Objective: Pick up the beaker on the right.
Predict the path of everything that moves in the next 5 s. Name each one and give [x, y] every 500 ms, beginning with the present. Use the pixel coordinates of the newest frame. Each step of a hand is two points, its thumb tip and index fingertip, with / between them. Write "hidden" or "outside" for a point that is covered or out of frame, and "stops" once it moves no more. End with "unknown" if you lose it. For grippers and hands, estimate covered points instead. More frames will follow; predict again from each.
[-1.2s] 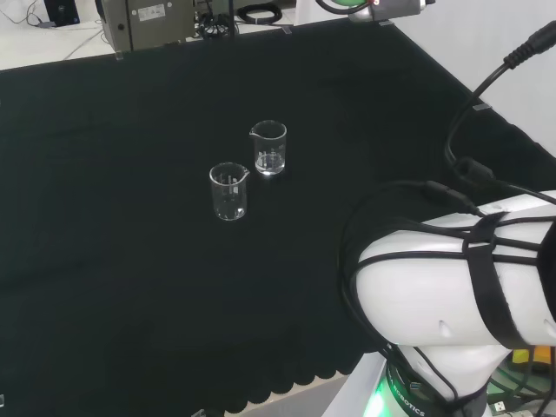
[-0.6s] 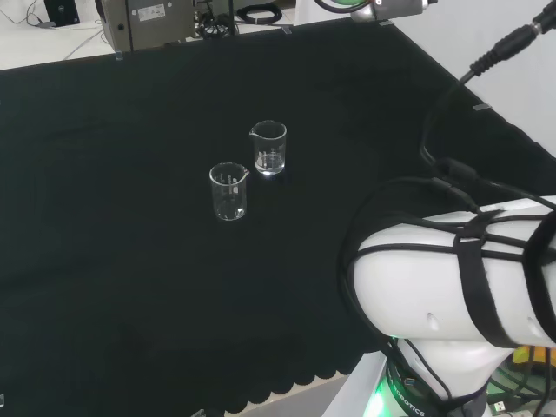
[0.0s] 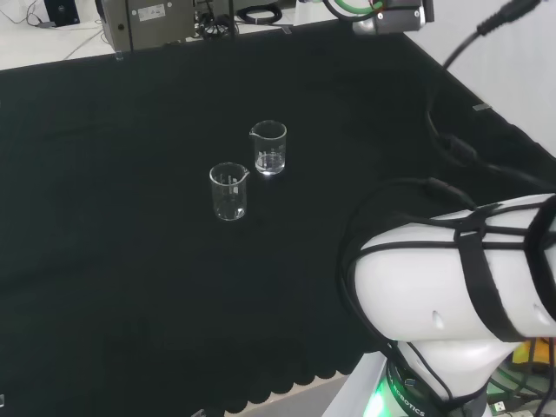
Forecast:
white and black robot hand: outside [291, 12]/[297, 0] [285, 54]/[291, 18] [280, 84]/[285, 43] [278, 107]/[281, 66] [280, 128]/[279, 89] [279, 144]/[277, 102] [275, 152]/[272, 109] [269, 153]/[267, 111] [263, 154]/[262, 112] [260, 155]/[259, 116]

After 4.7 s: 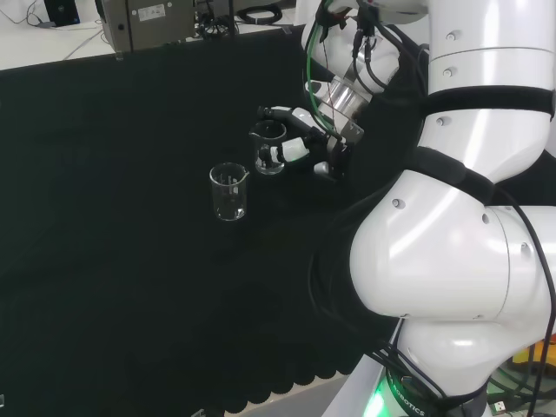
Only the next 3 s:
glass beaker with clear liquid: [269, 148] [268, 148] [271, 146] [273, 143] [277, 135] [283, 122] [286, 115]
white and black robot hand: [261, 155]/[260, 112] [259, 155]/[258, 118] [259, 154]/[261, 118] [258, 153]/[265, 118] [262, 147]/[269, 110] [269, 136]/[273, 95] [273, 129]/[276, 87]

